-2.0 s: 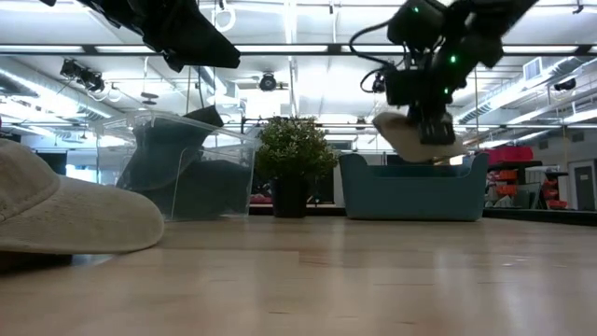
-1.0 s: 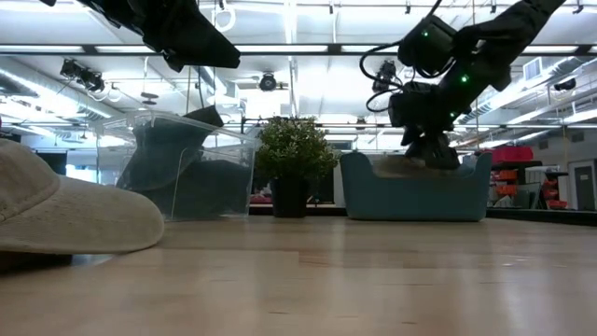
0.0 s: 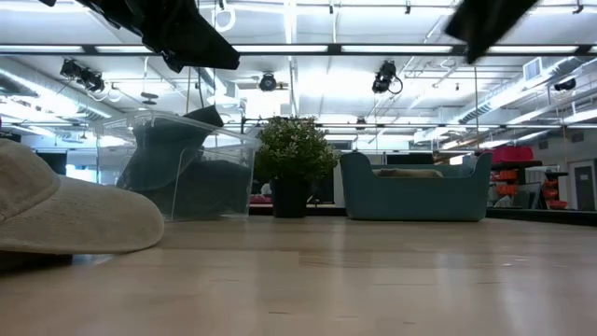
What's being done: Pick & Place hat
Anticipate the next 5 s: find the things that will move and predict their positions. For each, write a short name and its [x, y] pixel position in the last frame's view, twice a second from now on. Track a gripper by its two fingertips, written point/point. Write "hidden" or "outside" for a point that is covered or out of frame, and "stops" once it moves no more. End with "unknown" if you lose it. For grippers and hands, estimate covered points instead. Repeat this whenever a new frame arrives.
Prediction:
beige baseball cap: hidden hidden hidden hidden [580, 142] [491, 96] [448, 108] [424, 139] [406, 152] [399, 140] [412, 161]
robot's right gripper: [488, 38]/[463, 63] outside outside outside outside [477, 48]/[476, 48] [422, 67]/[421, 66] [408, 125]/[408, 125] [404, 132]/[404, 132] [401, 114]/[401, 114] [403, 143]/[403, 143]

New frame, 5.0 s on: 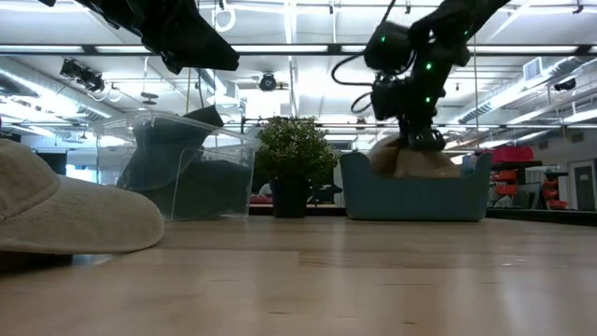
beige baseball cap: [412, 161] [416, 185] [417, 180] stops
beige baseball cap: [58, 205] [58, 205] [58, 205] [58, 205] [58, 205] [58, 205] [59, 217] [222, 126] [284, 110] [315, 118] [366, 110]
robot's left gripper: [237, 66]/[237, 58] [237, 66]/[237, 58] [237, 66]/[238, 58] [210, 33]/[204, 18] [71, 101]/[47, 84] outside outside [217, 100]/[217, 100] [285, 75]/[285, 75] [287, 74]/[288, 74] [287, 89]/[294, 87]
robot's right gripper: [403, 143]/[403, 143] [397, 182]/[397, 181] [403, 175]/[396, 165] [396, 117]/[393, 116] [391, 65]/[376, 81] [369, 98]/[350, 115] [340, 62]/[326, 87] [309, 5]/[297, 35] [291, 83]/[292, 85] [305, 110]/[305, 109] [348, 103]/[348, 103]

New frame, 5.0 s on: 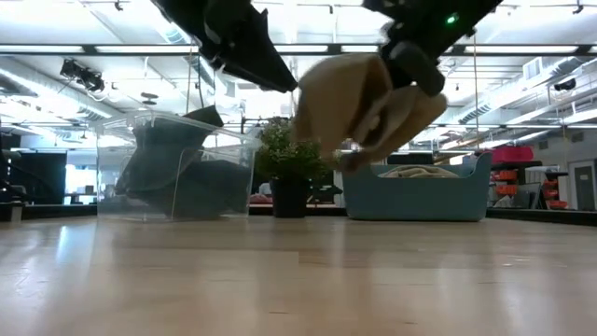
beige baseball cap: [366, 110] [432, 113] [432, 147] [431, 156] stops
robot's left gripper: [287, 89]/[294, 87] [288, 97]/[295, 95] [287, 98]/[294, 97] [286, 99]/[294, 97] [282, 94]/[291, 91] [206, 30]/[213, 23] [178, 81]/[185, 74] [164, 87]/[169, 79] [158, 78]/[157, 70] [153, 74]/[149, 67] [152, 80]/[146, 73]
robot's right gripper: [348, 103]/[348, 103] [425, 92]/[425, 92] [430, 136]/[430, 135] [436, 160]/[436, 156] [446, 132]/[449, 124] [434, 54]/[437, 60] [453, 58]/[452, 67] [477, 51]/[475, 61] [463, 64]/[460, 74] [462, 80]/[457, 90] [463, 82]/[458, 91]

